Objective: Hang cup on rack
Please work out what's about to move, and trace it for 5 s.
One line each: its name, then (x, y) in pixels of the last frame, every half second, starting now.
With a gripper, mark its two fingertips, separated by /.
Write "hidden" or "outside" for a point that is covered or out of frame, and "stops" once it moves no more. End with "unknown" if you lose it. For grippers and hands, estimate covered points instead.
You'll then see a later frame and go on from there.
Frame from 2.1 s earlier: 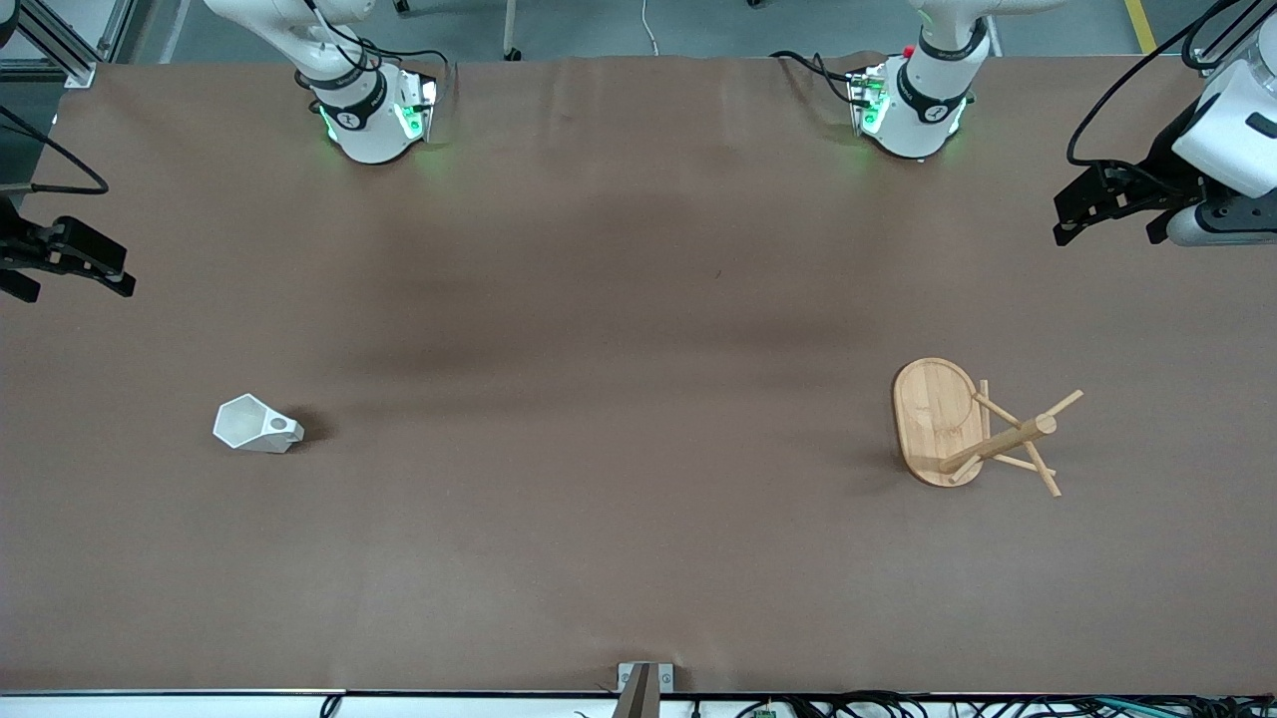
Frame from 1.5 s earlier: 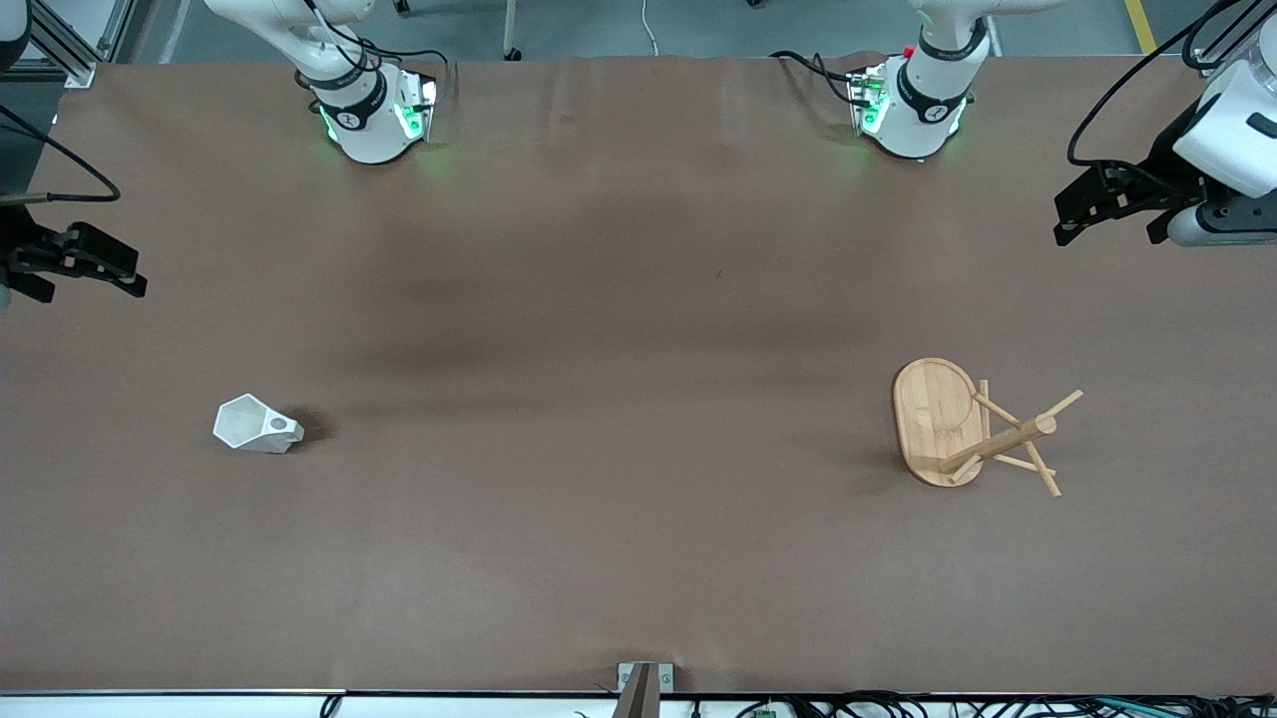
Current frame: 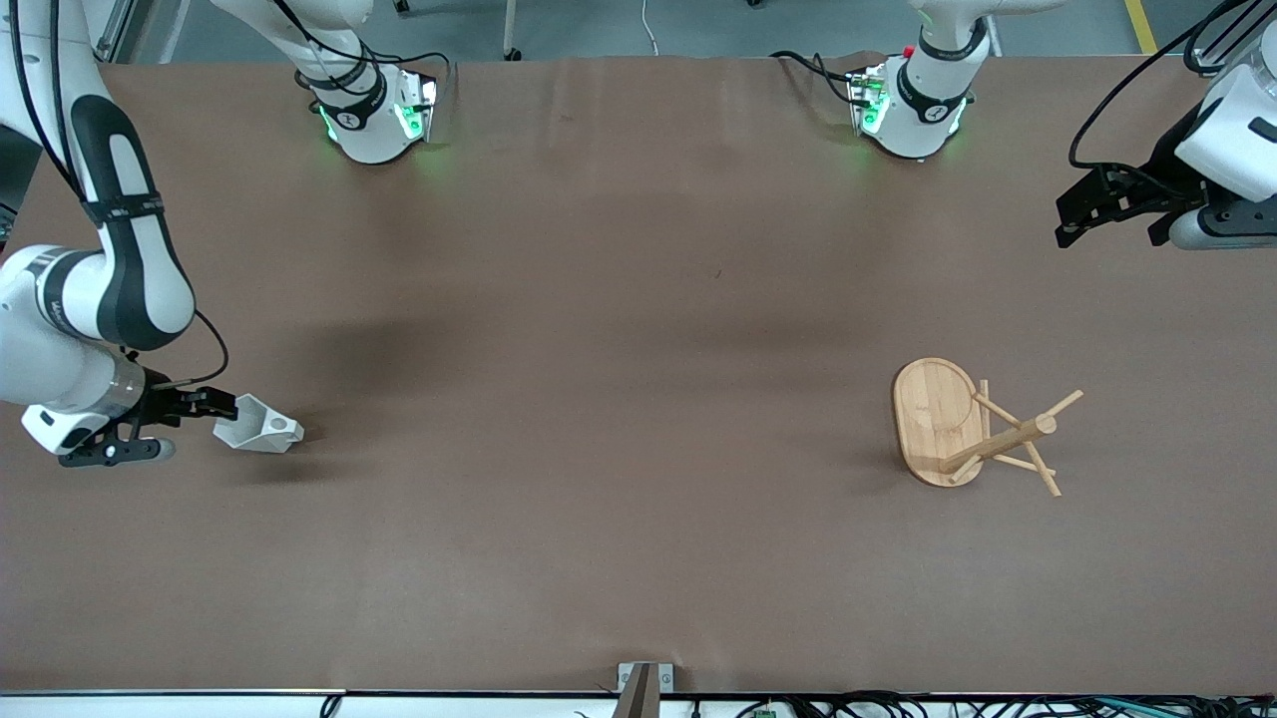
white faceted cup: (255, 425) (255, 425) (262, 422) (281, 416) (347, 395) (453, 362) (531, 340) (586, 318) (605, 309) (614, 301) (618, 293)
robot's left gripper: (1062, 241)/(1148, 239) (1062, 241)/(1148, 239) (1062, 241)/(1148, 239) (1063, 241)/(1148, 239) (1063, 241)/(1148, 239) (1066, 242)/(1151, 239) (1036, 243)/(1121, 245) (943, 210)/(1027, 241) (839, 167)/(902, 222) (781, 167)/(814, 237) (750, 180)/(761, 250)
robot's right gripper: (174, 418)/(228, 412) (200, 422)/(243, 419) (218, 427)/(230, 426) (233, 424)/(236, 424) (314, 394)/(316, 394) (427, 369)/(429, 368) (503, 353)/(504, 353) (569, 326)/(569, 326) (581, 321)/(582, 320) (589, 315)/(589, 314) (592, 302)/(592, 301)

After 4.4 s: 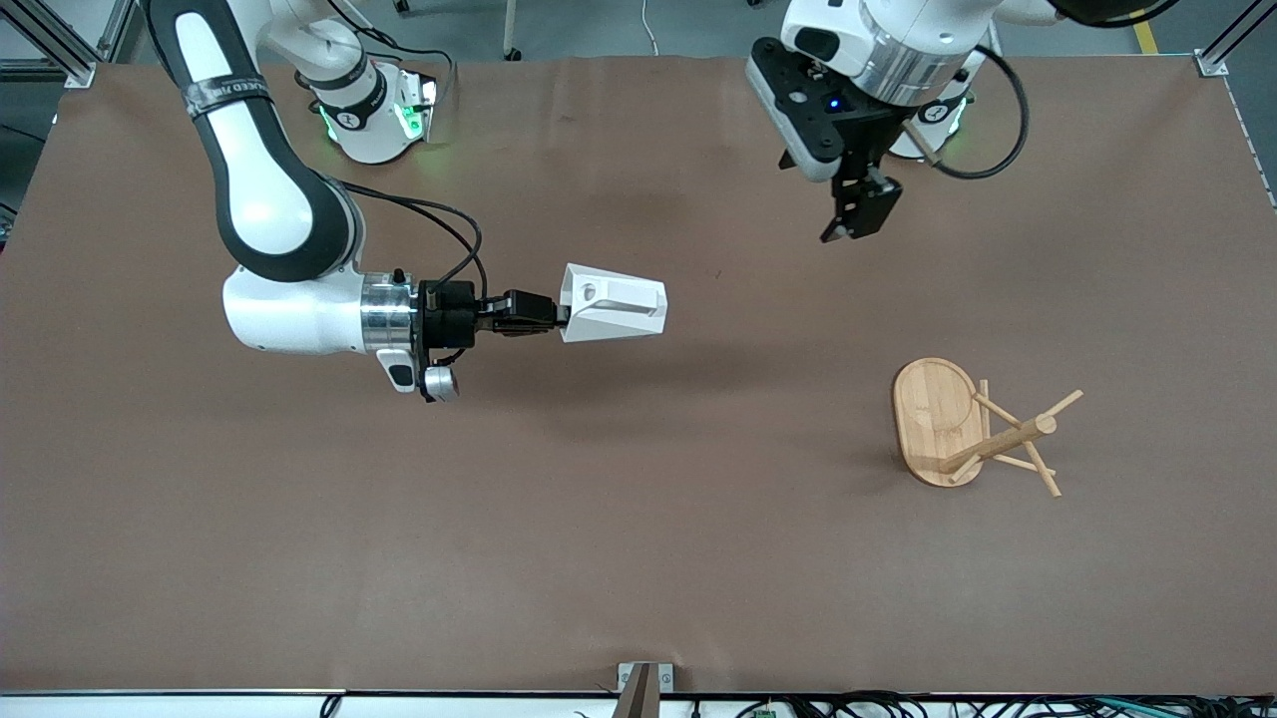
white faceted cup: (613, 303) (617, 295) (622, 287) (626, 280) (636, 268) (642, 262) (647, 258) (652, 254) (675, 264) (785, 308) (903, 357)
robot's left gripper: (789, 168)/(829, 235) (757, 172)/(772, 242) (734, 201)/(744, 271) (700, 202)/(712, 272) (687, 214)/(699, 285) (679, 222)/(690, 292) (675, 224)/(684, 289) (675, 228)/(683, 282) (692, 231)/(711, 285) (789, 257)/(833, 300) (896, 313)/(949, 340)
robot's right gripper: (588, 316)/(588, 315) (591, 304)/(591, 303) (598, 296)/(598, 296) (603, 291)/(604, 291) (613, 280)/(613, 279) (622, 269)/(623, 268) (631, 264)/(631, 263) (632, 266)/(632, 265) (630, 258)/(636, 242) (508, 336)/(524, 318) (350, 379)/(385, 365)

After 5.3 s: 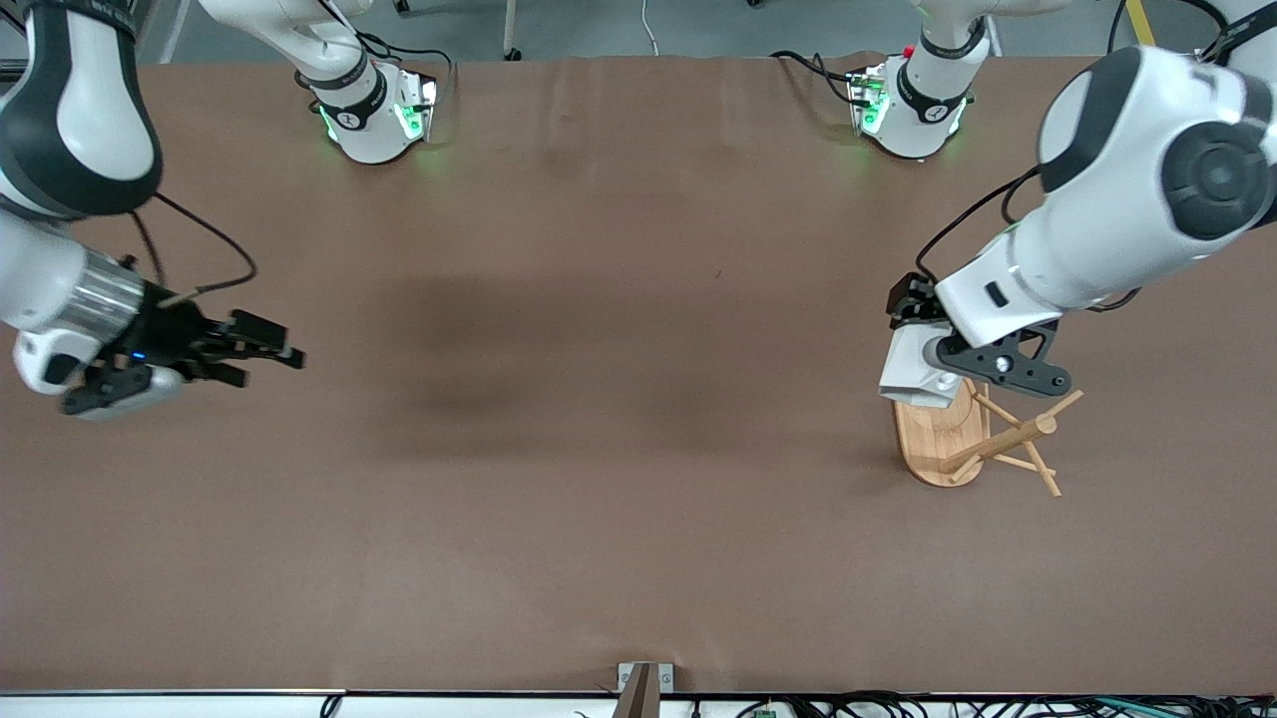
white faceted cup: (922, 367) (900, 375) (908, 379) (917, 383) (925, 387) (931, 390) (942, 395) (949, 400) (955, 404) (962, 409) (974, 426)
robot's left gripper: (897, 321)/(951, 338) (876, 336)/(927, 348) (903, 340)/(952, 359) (902, 341)/(947, 364) (915, 346)/(959, 369) (922, 348)/(967, 372) (930, 354)/(975, 376) (937, 360)/(982, 382) (945, 363)/(990, 384) (946, 369)/(992, 391) (948, 372)/(1009, 401)
robot's right gripper: (250, 379)/(302, 362) (85, 351)/(163, 339) (4, 265)/(93, 265) (15, 245)/(103, 247) stops

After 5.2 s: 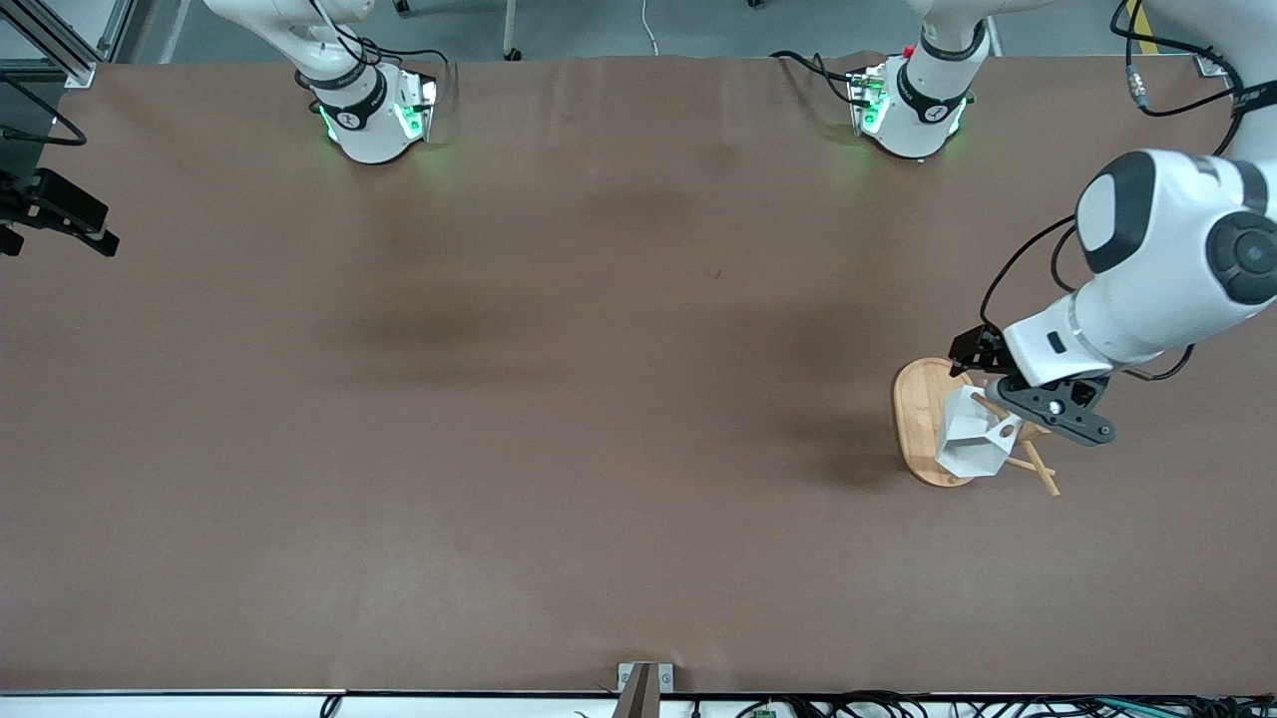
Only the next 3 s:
robot's left gripper: (956, 371)/(1019, 401) (1041, 349)/(1119, 376) (1069, 327)/(1154, 336) (1077, 311)/(1164, 315) (1064, 264)/(1151, 261) (1062, 241)/(1147, 237) (1079, 235)/(1165, 232)

